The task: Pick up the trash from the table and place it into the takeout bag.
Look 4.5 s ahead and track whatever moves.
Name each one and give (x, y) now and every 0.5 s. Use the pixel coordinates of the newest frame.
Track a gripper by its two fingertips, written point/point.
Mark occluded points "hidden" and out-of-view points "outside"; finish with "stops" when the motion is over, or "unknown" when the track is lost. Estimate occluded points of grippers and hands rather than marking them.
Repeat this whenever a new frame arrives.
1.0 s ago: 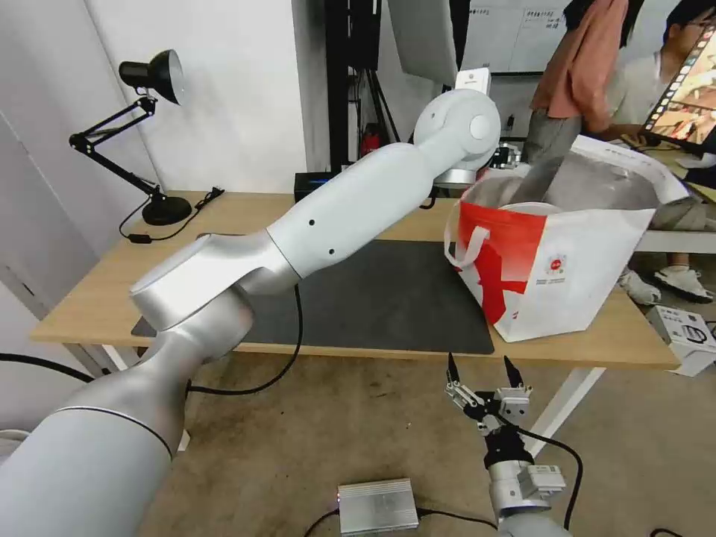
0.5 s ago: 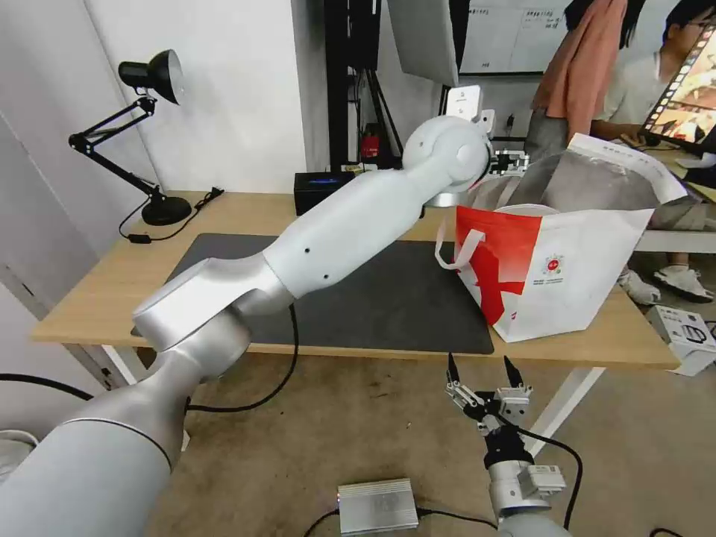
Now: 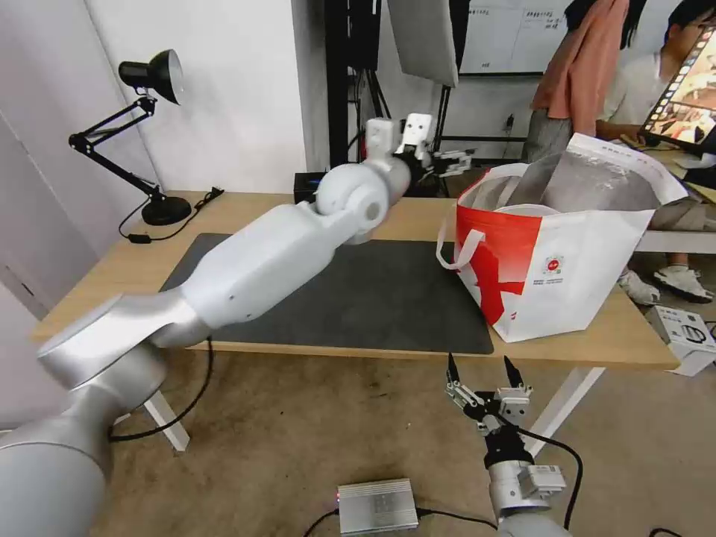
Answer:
robot's left gripper: (438, 145)/(489, 150) (403, 148)/(449, 162) (329, 189)/(371, 206) (278, 225)/(322, 238) (255, 251)/(301, 262) (217, 281)/(267, 288) (203, 303)/(254, 307) (200, 311)/(252, 316) stops

